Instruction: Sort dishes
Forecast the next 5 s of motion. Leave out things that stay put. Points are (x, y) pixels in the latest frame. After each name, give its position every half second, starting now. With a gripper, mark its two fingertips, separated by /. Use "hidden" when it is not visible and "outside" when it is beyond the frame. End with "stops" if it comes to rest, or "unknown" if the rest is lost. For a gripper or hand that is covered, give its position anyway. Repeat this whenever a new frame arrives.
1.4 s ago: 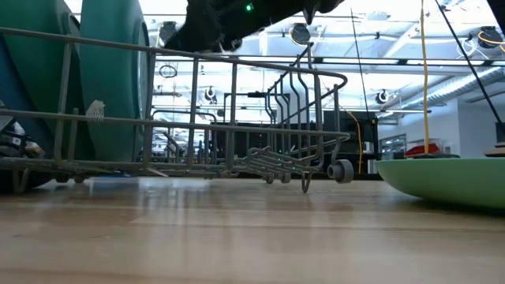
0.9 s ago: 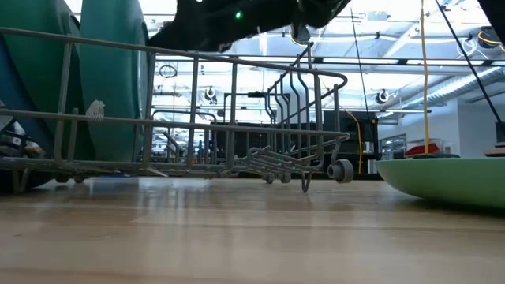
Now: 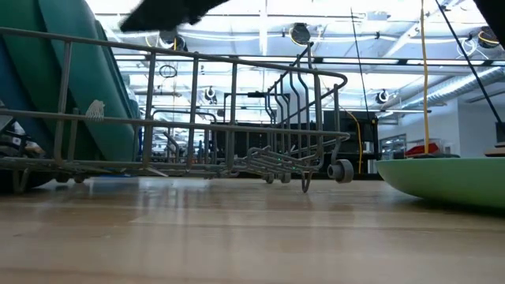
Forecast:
light green plate: (481, 181) (481, 181) (481, 181) (481, 181) (481, 181) (473, 147) (462, 103) (452, 60) (361, 1) hidden hidden
robot's right gripper: (126, 27)/(137, 24) (271, 17)/(264, 21) (406, 49)/(384, 59) (422, 87)/(403, 98) (483, 152)/(460, 162) (483, 207)/(466, 199) (499, 186)/(498, 185) outside outside outside outside

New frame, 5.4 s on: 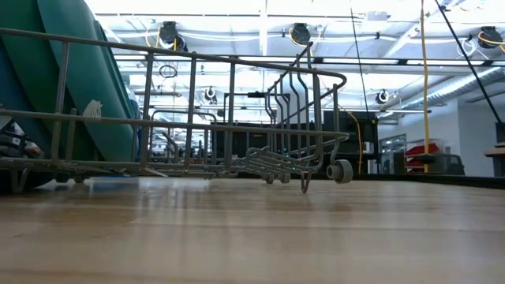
light green plate: hidden hidden (226, 0) (199, 0) (192, 16) (187, 22) (172, 24) (158, 31) (148, 40) (142, 54) (137, 71)
teal plate: (88, 74) (88, 74) (88, 74) (88, 74) (88, 74) (88, 74) (88, 74) (86, 75) (83, 77) (88, 81) (98, 87)
dark green plate: (47, 71) (47, 71) (47, 71) (47, 71) (47, 71) (47, 71) (47, 71) (46, 72) (44, 74) (47, 77) (55, 81)
gray wire dish rack: (168, 114) (168, 114) (168, 114) (168, 114) (168, 114) (168, 114) (168, 114) (166, 115) (162, 116) (157, 117) (151, 120)
robot's right gripper: outside outside outside outside outside outside outside outside outside (283, 14)/(296, 24) (283, 14)/(295, 23)

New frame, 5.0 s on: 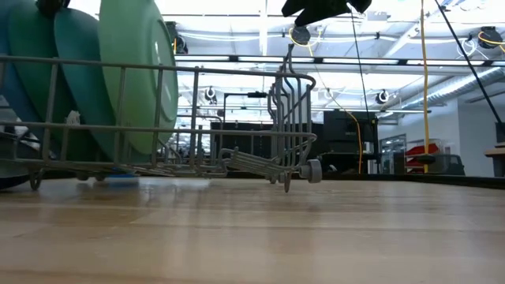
light green plate: (137, 71) (139, 76) (140, 80) (131, 82) (109, 88) (120, 88) (120, 88) (120, 88) (120, 88) (117, 85) (117, 84)
robot's left gripper: outside (155, 15)/(158, 11) (151, 19)/(160, 9) (143, 11)/outside outside outside outside outside outside outside outside
robot's right gripper: (283, 14)/(295, 23) (283, 14)/(295, 22) (283, 14)/(295, 22) (283, 14)/(295, 22) (283, 14)/(295, 22) outside outside (267, 27)/(283, 36) (262, 69)/(280, 76) (271, 78)/(272, 79) (277, 77)/(278, 77)

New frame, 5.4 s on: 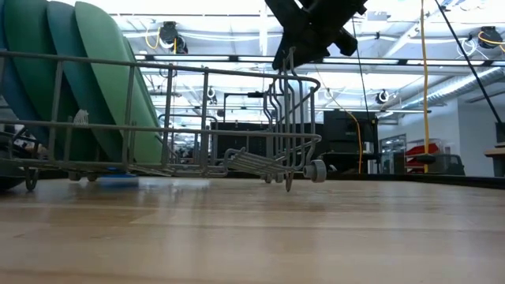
robot's right gripper: (275, 71)/(282, 73) (273, 56)/(287, 58) outside outside outside outside outside outside outside outside outside

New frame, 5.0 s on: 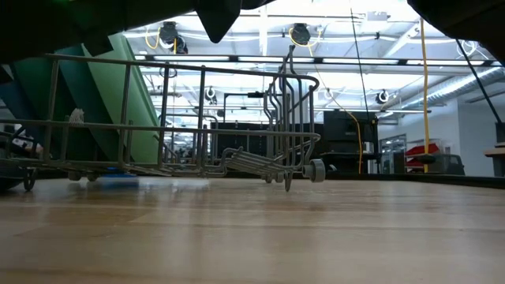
beige dish: hidden hidden hidden hidden hidden hidden hidden hidden (31, 47) (91, 0) hidden

